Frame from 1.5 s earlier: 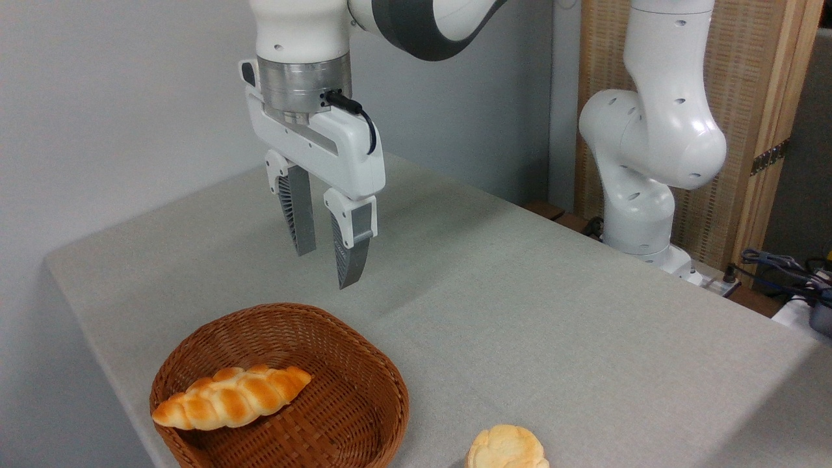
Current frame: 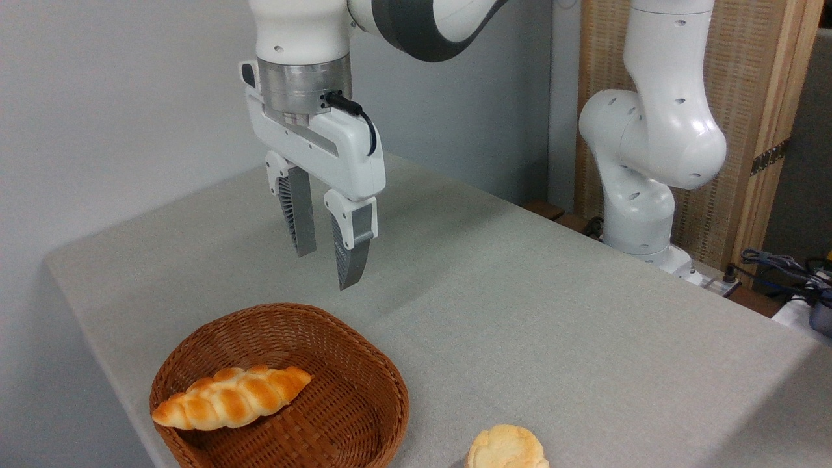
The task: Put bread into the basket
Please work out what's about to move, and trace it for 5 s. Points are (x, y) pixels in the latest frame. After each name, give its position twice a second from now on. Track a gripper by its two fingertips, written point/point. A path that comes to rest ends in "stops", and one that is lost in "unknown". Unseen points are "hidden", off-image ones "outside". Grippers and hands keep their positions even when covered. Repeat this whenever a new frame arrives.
round pale bread bun: (507, 463) (507, 463) (507, 463) (507, 463) (507, 463) (507, 463) (509, 464) (503, 461) (493, 456) (485, 448) (465, 409)
white gripper with gray fingers: (307, 252)/(348, 286) (307, 253)/(348, 287) (307, 253)/(348, 287) (345, 280)/(387, 320) (392, 313)/(435, 361) (441, 363)/(491, 418) (480, 418)/(538, 459) (486, 439)/(539, 467) (473, 439)/(516, 467) (465, 439)/(498, 467) (450, 408)/(476, 440)

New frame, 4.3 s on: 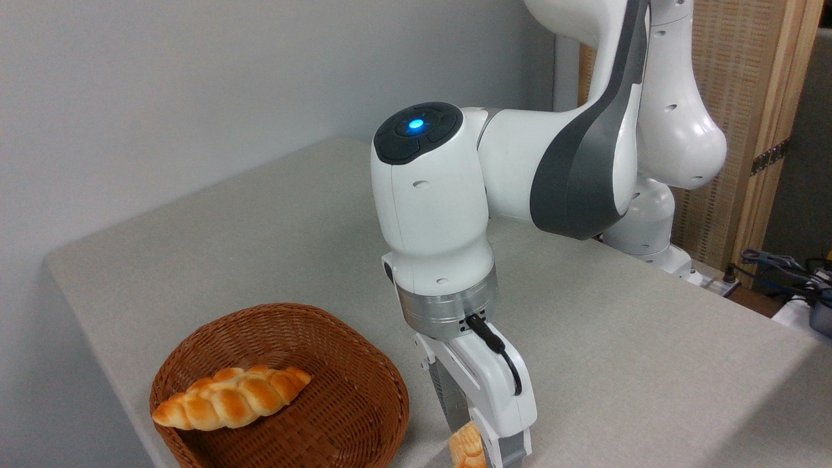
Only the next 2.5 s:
round pale bread bun: (487, 454) (481, 439) (442, 364) (354, 406) (326, 419) (325, 419)
white gripper with gray fingers: (464, 439)/(502, 467) (465, 439)/(491, 467) (428, 360)/(454, 398) (307, 320)/(332, 355) (267, 287)/(297, 324) (264, 263)/(299, 303)

